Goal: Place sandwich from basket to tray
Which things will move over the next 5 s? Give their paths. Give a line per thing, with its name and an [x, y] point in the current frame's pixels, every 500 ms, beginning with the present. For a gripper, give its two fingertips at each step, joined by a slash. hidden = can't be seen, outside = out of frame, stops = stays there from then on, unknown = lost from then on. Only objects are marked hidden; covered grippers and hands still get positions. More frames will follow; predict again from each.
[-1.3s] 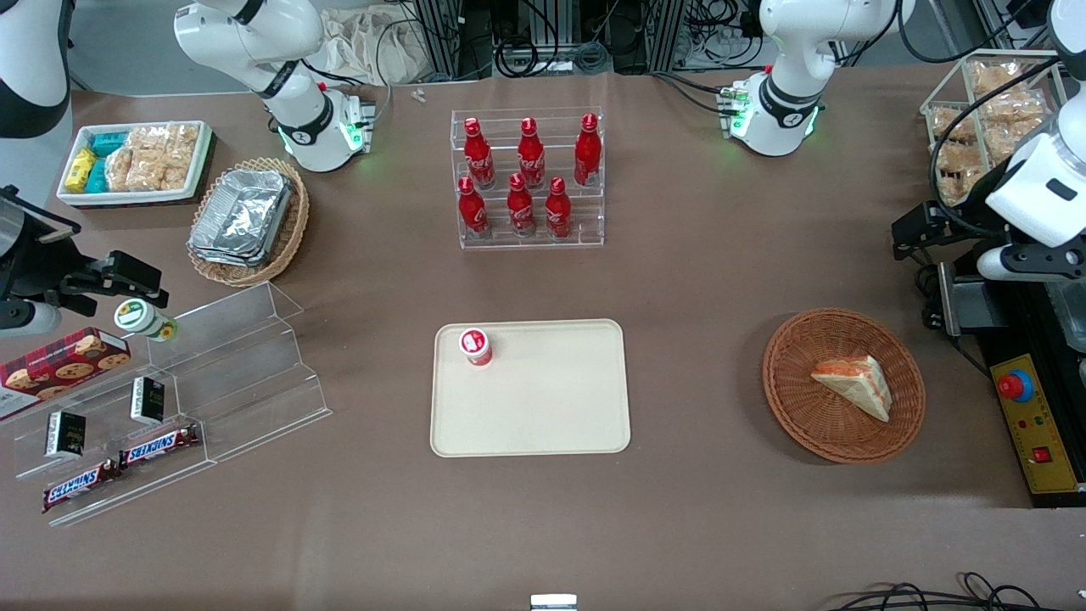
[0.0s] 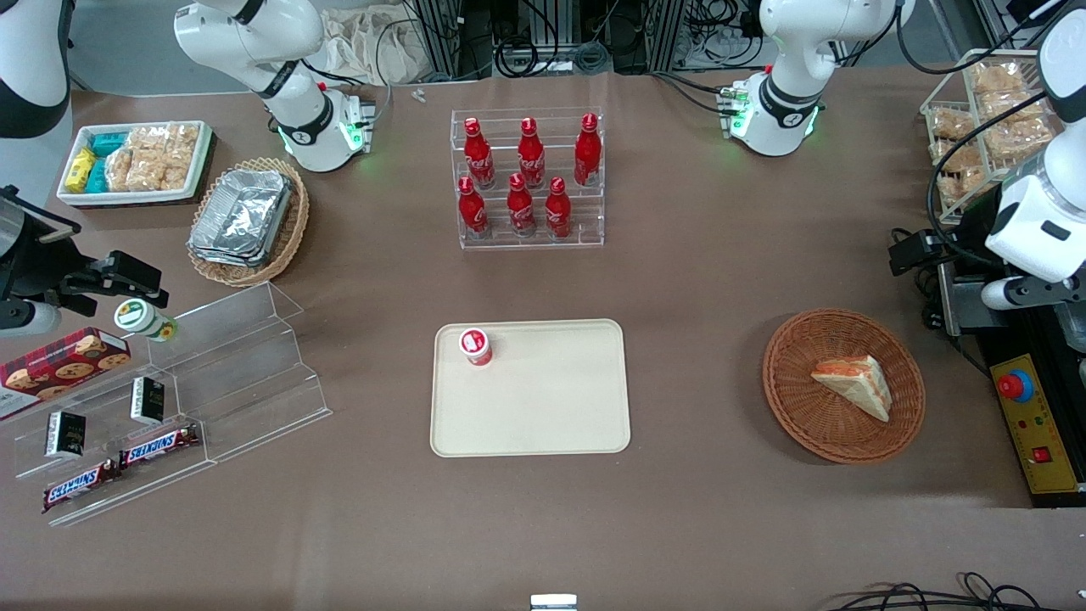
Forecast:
triangular sandwich: [857, 384] [857, 384] [857, 384] [857, 384] [857, 384] [857, 384] [809, 370] [762, 356] [714, 343] [662, 362] [626, 380]
right gripper: [891, 248]/[894, 272] [889, 284]/[894, 305] [886, 320]/[894, 339] [884, 356]/[894, 373] [867, 373]/[882, 377] [850, 389]/[869, 380] [800, 371]/[822, 367] [751, 354]/[775, 354] [701, 336]/[728, 341] [648, 358]/[675, 362] [613, 378]/[640, 382]

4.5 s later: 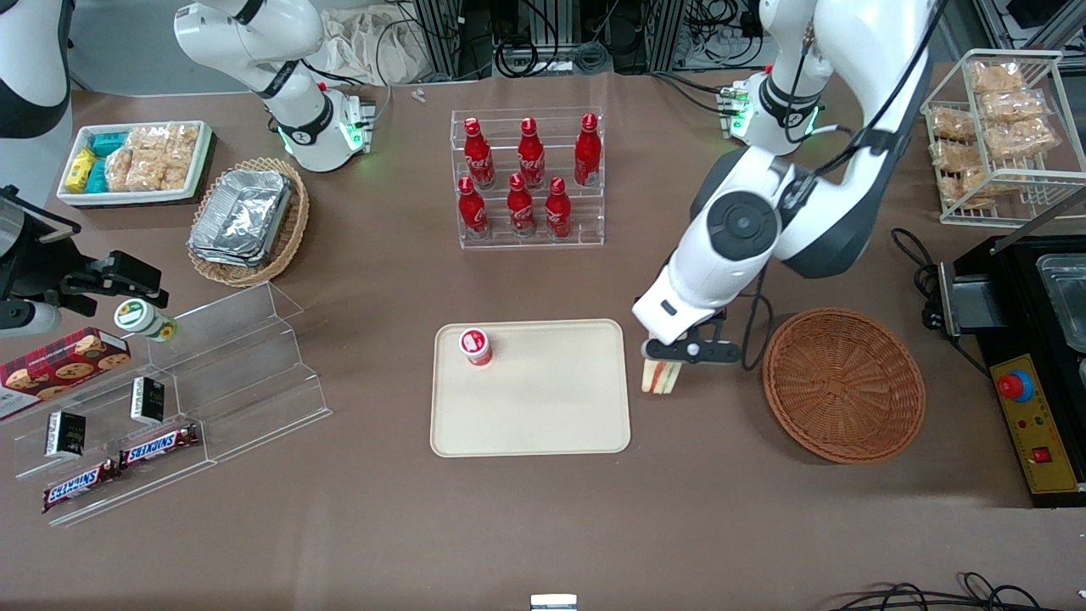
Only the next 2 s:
triangular sandwich: [662, 362] [626, 380] [610, 387] stops
right gripper: [648, 358]/[675, 362] [613, 378]/[640, 382] [597, 387]/[624, 390] [589, 391]/[620, 396] [638, 362]/[669, 372]

